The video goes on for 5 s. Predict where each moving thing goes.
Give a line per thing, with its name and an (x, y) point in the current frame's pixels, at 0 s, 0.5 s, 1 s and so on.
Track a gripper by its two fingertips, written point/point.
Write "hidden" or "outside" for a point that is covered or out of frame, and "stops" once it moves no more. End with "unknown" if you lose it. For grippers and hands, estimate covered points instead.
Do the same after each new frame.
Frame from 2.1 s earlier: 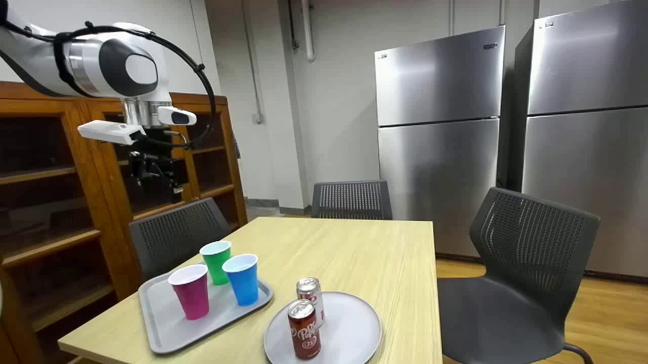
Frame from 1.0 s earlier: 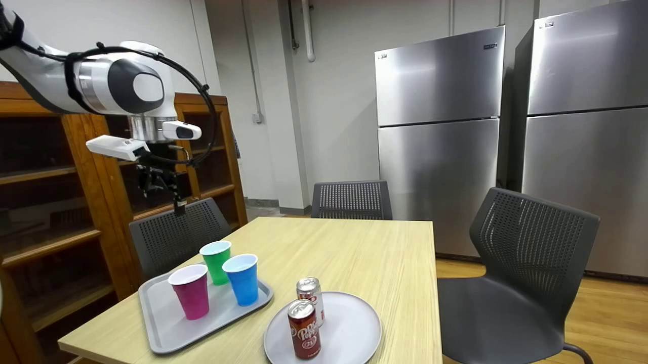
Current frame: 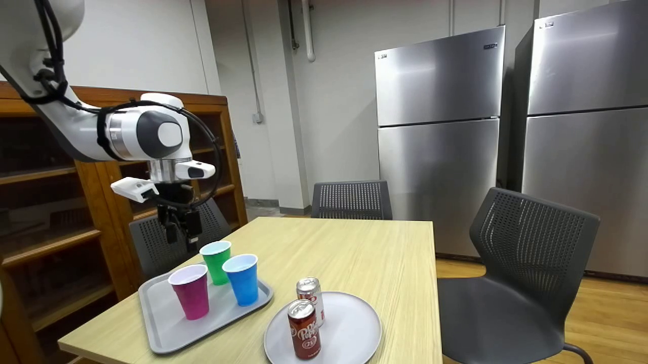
magenta plastic cup: (190, 292) (190, 292) (190, 292) (190, 292) (190, 292) (190, 292) (184, 287) (175, 280) (167, 273) (128, 263) (108, 266)
gripper: (194, 250)/(174, 242) (199, 260)/(180, 252) (203, 270)/(185, 262) (204, 279)/(187, 271) (205, 287)/(188, 278) (203, 289)/(191, 282) (198, 286)/(197, 286) (197, 284)/(196, 284) (177, 267)/(176, 267) (139, 254)/(138, 254) (116, 254)/(114, 254)

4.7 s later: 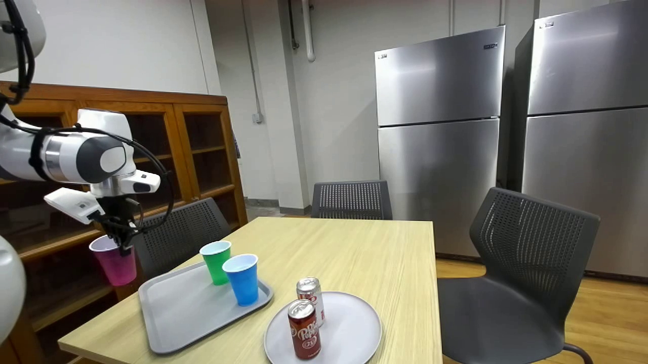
magenta plastic cup: (114, 260) (105, 269) (96, 277) (89, 285) (93, 290) (100, 295) (100, 299) stops
gripper: (128, 254)/(127, 253) (112, 257)/(111, 257) (106, 269)/(104, 269) (107, 274)/(106, 274) (112, 279)/(110, 279) (119, 284)/(117, 284) (119, 288)/(117, 288) (120, 289)/(118, 289) (124, 291)/(117, 291) (133, 287)/(108, 286) (137, 272)/(105, 271)

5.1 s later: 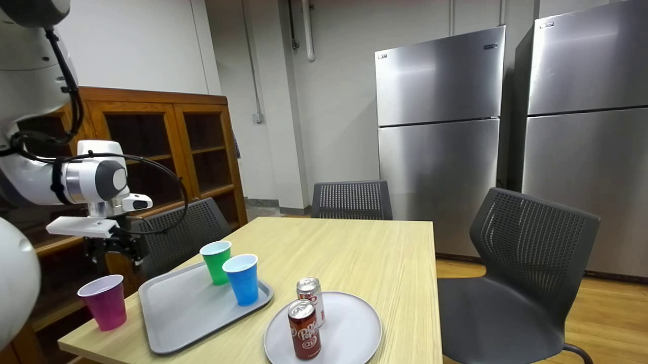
gripper: (138, 270)/(105, 269) (146, 258)/(115, 257) (151, 251)/(120, 250) (151, 252)/(120, 250) (172, 249)/(141, 249) (192, 241)/(160, 243) (210, 236)/(180, 238) (230, 234)/(203, 236) (236, 238)/(210, 239) (239, 245)/(213, 245) (241, 247)/(216, 248)

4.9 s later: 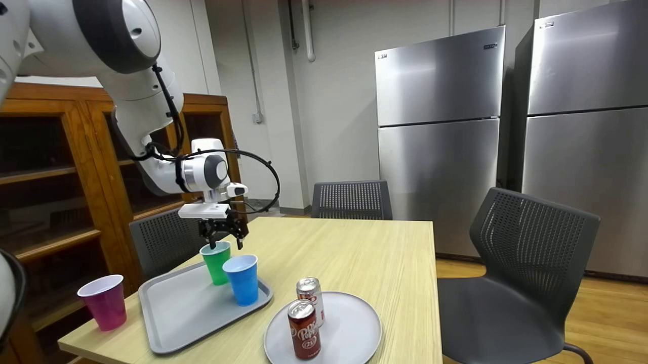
green plastic cup: (217, 262) (216, 262) (216, 262) (215, 259) (217, 251) (228, 244) (239, 246) (250, 247) (256, 249) stops
gripper: (241, 247)/(215, 248) (237, 249)/(222, 249) (230, 250)/(229, 250) (228, 248)/(227, 248) (228, 239)/(227, 239) (244, 233)/(243, 233) (260, 233)/(259, 233) (265, 237)/(264, 237) (267, 239)/(265, 239) (270, 240)/(264, 239) (276, 232)/(259, 229)

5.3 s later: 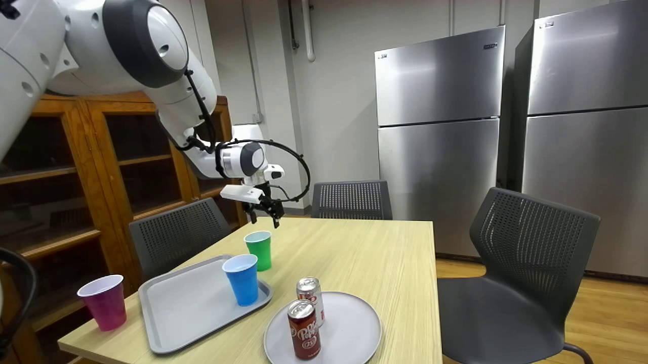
gripper: (277, 226)/(256, 223) (272, 223)/(250, 220) (265, 224)/(242, 221) (253, 228)/(229, 225) (248, 234)/(222, 232) (244, 244)/(218, 242) (241, 254)/(215, 252) (239, 261)/(212, 259) (238, 263)/(211, 261) (236, 266)/(214, 264) (228, 267)/(222, 266)

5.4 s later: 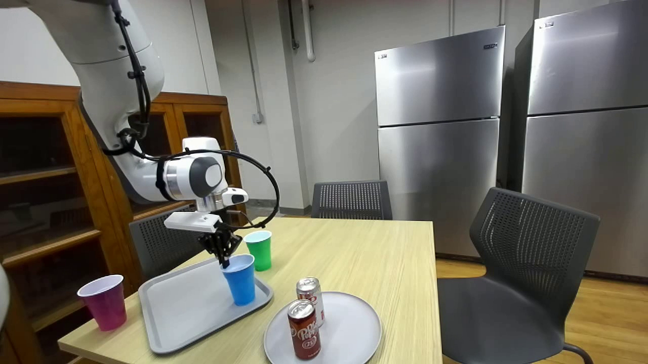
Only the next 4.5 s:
blue plastic cup: (239, 279) (239, 274) (247, 266) (259, 259) (271, 255) (279, 260) stops
gripper: (226, 266)/(225, 266) (226, 260)/(225, 260) (234, 252)/(233, 252) (247, 243)/(246, 243) (260, 242)/(258, 242) (269, 247)/(268, 247) (273, 249)/(270, 249) (280, 245)/(263, 245) (282, 239)/(259, 239) (282, 229)/(258, 229)

